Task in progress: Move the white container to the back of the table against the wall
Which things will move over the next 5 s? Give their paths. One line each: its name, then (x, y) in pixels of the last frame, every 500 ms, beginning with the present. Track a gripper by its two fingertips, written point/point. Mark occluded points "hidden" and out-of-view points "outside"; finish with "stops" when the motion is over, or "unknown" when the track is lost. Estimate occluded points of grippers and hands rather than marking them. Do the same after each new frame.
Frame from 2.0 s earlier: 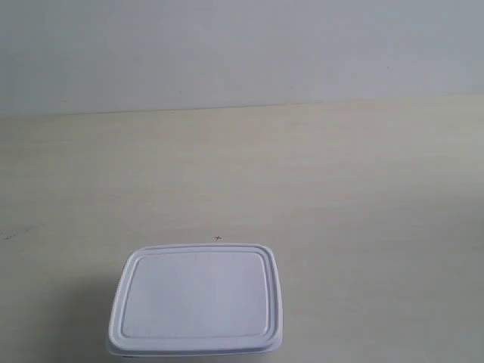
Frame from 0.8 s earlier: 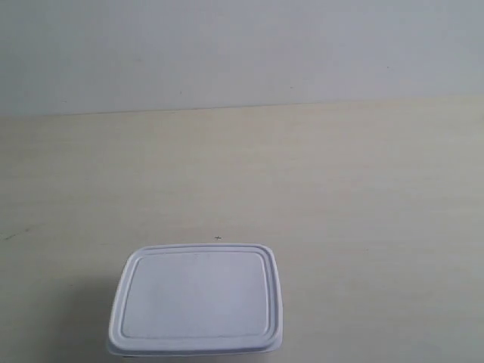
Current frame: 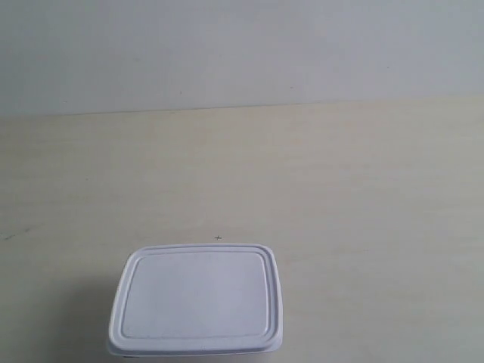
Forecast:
robot's left gripper: outside outside outside outside outside outside (2, 152)/(3, 152) (85, 318)/(85, 318) outside outside outside
robot's right gripper: outside outside (446, 222)/(447, 221) (433, 257)/(433, 256) (405, 328)/(406, 328) (373, 339)/(373, 338) (336, 340)/(337, 340) (316, 348)/(317, 347) (277, 346)/(277, 345) outside outside

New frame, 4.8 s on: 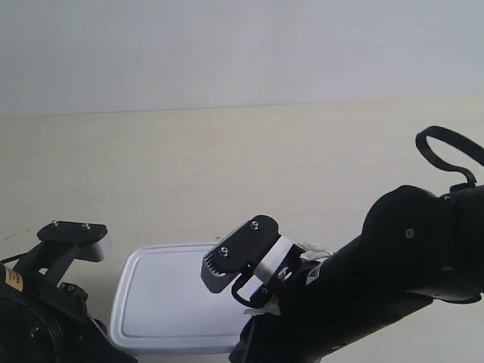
white lidded container: (197, 300) (199, 295) (204, 285) (209, 270) (214, 253) (220, 235) (225, 217) (229, 198) (232, 180) (235, 164) (237, 154)
robot's left gripper: outside outside (147, 331)/(147, 331) (159, 315)/(160, 315) (162, 306)/(162, 306) (181, 273)/(182, 273) (186, 257)/(186, 257) (193, 230)/(194, 230) (185, 208)/(186, 208) (196, 197)/(197, 197) (196, 176)/(197, 176)
robot's right gripper: outside (238, 358)/(238, 358) (237, 347)/(238, 347) (232, 338)/(233, 337) (246, 309)/(246, 308) (225, 288)/(225, 288) (258, 276)/(259, 276) (249, 221)/(250, 221) (239, 214)/(240, 214) (244, 188)/(245, 188) (241, 183)/(242, 182)

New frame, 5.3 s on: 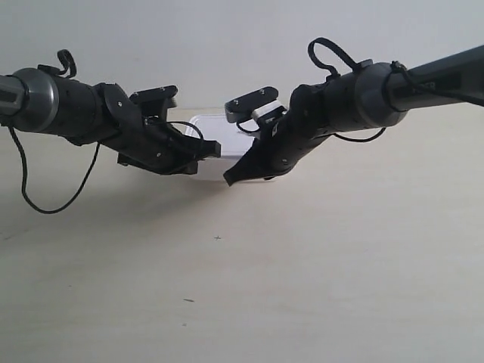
white lidded container: (237, 147) (240, 138) (239, 133) (241, 131) (241, 129) (242, 125) (243, 121) (240, 118) (239, 116) stops
robot's left gripper: (198, 169)/(199, 169) (206, 160)/(206, 160) (199, 157)/(199, 157) (202, 163)/(202, 163) (215, 151)/(215, 151) (218, 146)/(218, 146) (218, 137)/(218, 137) (208, 133)/(208, 132) (209, 132)/(209, 132) stops
robot's right gripper: (253, 173)/(253, 173) (255, 160)/(256, 159) (255, 160)/(256, 160) (258, 163)/(259, 163) (262, 160)/(262, 160) (261, 149)/(261, 149) (266, 133)/(266, 133) (262, 136)/(263, 136) (258, 127)/(259, 127) (257, 126)/(258, 125) (257, 134)/(258, 134)

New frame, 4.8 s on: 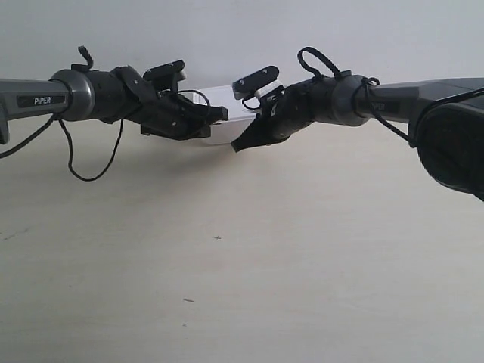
robot's left gripper: (210, 133)/(211, 133) (213, 126)/(213, 126) (217, 126)/(218, 126) (215, 126)/(215, 126) (216, 132)/(217, 132) (199, 139)/(199, 139) (142, 117)/(143, 117) (86, 172)/(87, 172) (25, 226)/(25, 226) outside (15, 297)/(15, 297)
robot's right gripper: (258, 136)/(258, 135) (256, 132)/(257, 131) (259, 127)/(259, 126) (261, 129)/(261, 129) (263, 131)/(264, 131) (272, 140)/(272, 139) (311, 116)/(311, 116) (398, 81)/(398, 81) outside outside outside

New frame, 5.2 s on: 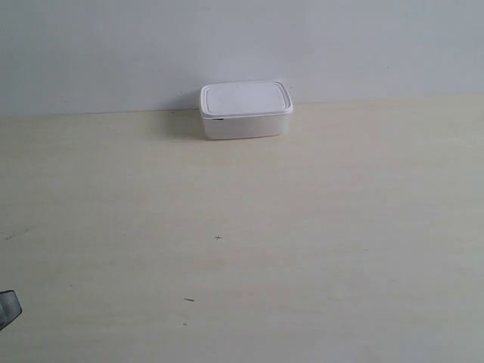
robot's left gripper: (17, 300)/(17, 300) (12, 300)/(12, 300) outside outside outside stops

